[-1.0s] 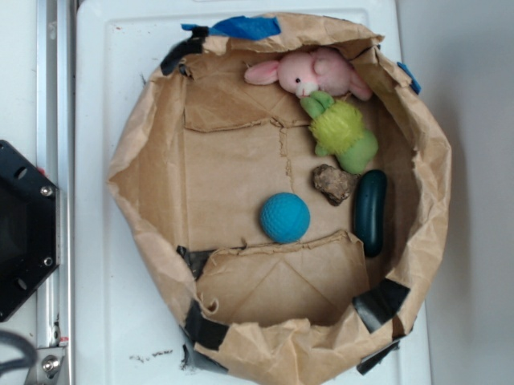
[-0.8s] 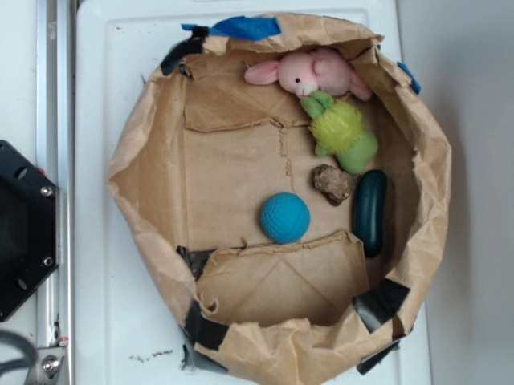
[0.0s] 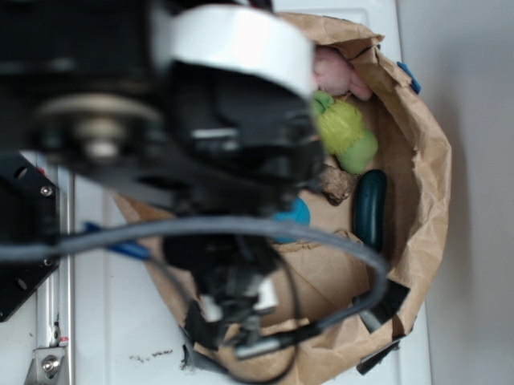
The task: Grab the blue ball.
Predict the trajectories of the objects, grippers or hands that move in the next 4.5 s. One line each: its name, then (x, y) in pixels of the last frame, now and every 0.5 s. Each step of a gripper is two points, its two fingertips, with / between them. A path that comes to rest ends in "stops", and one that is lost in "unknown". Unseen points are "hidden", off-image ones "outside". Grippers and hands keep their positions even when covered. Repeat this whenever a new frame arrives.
blue ball: (284, 217) hidden (284, 217) (286, 221) (284, 217) (283, 217) hidden hidden (284, 195) hidden
robot's right gripper: (218, 181)/(242, 294) (262, 181)/(301, 265) (271, 162)/(301, 232) (272, 177)/(298, 237) (277, 193)/(292, 225) (275, 196)/(292, 229) (272, 188)/(302, 253) (274, 200)/(302, 264) (270, 196)/(295, 248) (270, 198)/(288, 235)

